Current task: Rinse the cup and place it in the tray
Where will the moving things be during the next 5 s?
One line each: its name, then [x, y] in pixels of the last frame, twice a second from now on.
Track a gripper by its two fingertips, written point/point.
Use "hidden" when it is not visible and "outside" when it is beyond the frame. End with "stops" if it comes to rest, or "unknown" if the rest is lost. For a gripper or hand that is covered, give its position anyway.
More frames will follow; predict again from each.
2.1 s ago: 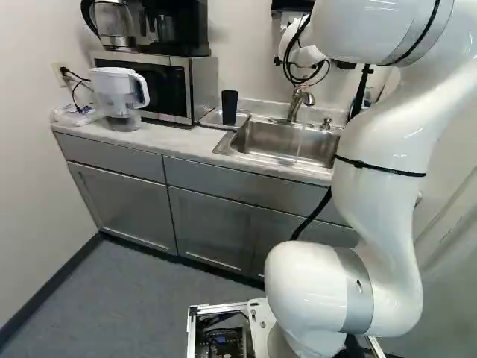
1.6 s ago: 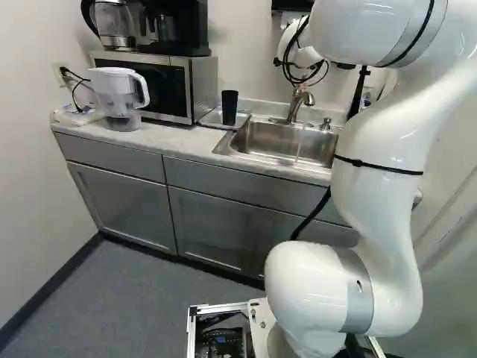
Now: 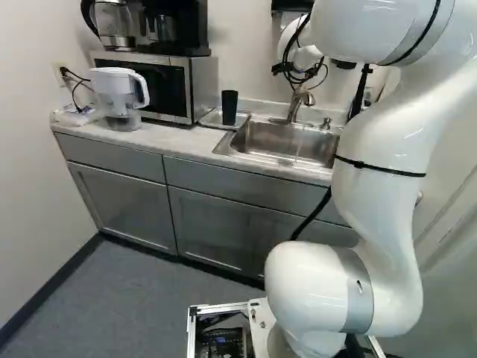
robot gripper: [274, 75]/[301, 86] [271, 79]/[299, 89] [271, 80]/[299, 89] [266, 81]/[297, 91] [264, 85]/[297, 95] [265, 95]/[299, 101] [267, 104]/[301, 108] [273, 108]/[309, 111] [280, 109]/[317, 112] stops

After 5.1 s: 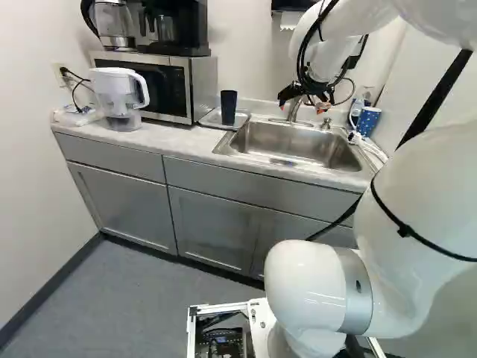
metal faucet handle: hidden hidden [296, 84] [294, 84] [293, 83] [291, 82] [290, 81] stops

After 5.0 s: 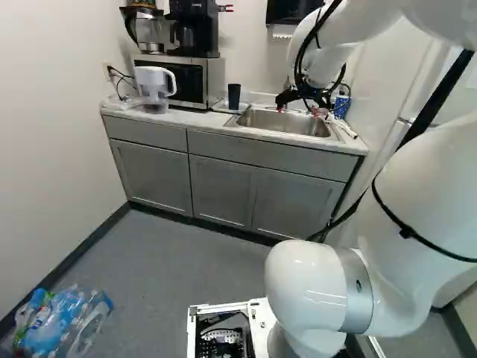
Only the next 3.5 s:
robot gripper: [279, 111]/[315, 116] [274, 118]/[310, 125] [267, 128]/[301, 141] [259, 140]/[292, 162] [254, 153]/[286, 183] [250, 164]/[284, 199] [248, 171]/[282, 210] [247, 174]/[282, 215]

